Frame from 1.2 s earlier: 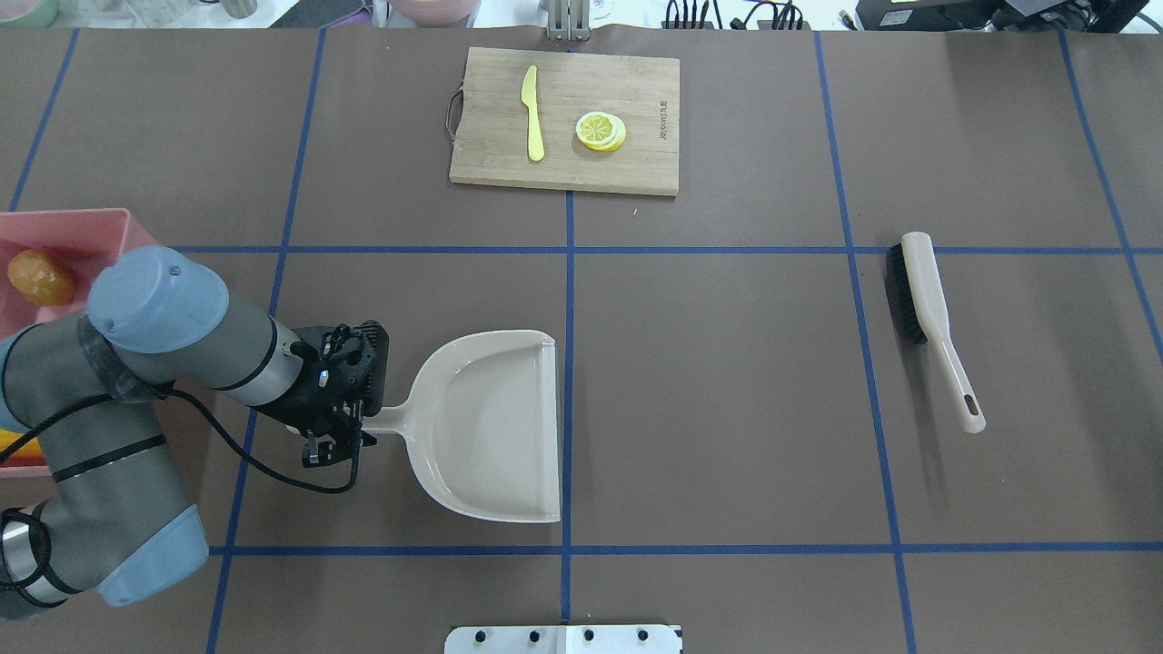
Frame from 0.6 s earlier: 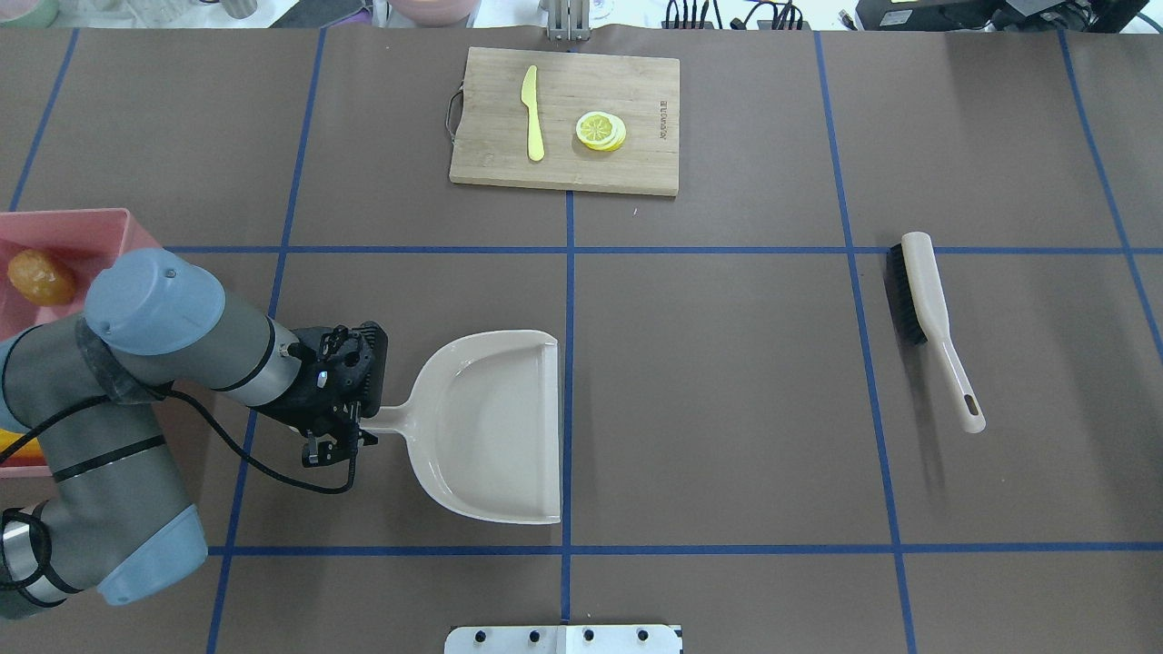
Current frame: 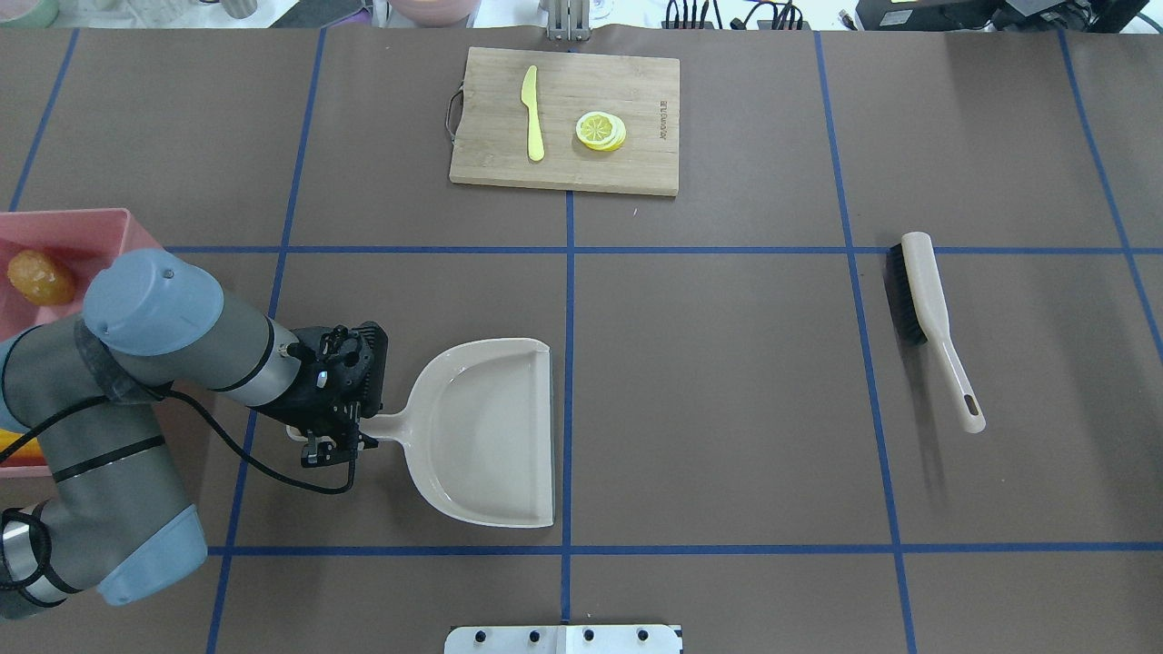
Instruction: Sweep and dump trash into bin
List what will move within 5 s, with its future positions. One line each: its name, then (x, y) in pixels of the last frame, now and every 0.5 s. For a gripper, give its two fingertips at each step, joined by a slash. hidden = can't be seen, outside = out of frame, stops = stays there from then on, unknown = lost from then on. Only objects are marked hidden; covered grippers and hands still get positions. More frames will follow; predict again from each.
robot's left gripper: (378, 412)/(373, 446) (377, 392)/(368, 462) (370, 363)/(363, 437) (313, 277)/(334, 344) (183, 183)/(242, 231) (1, 149)/(83, 182) outside outside outside stops

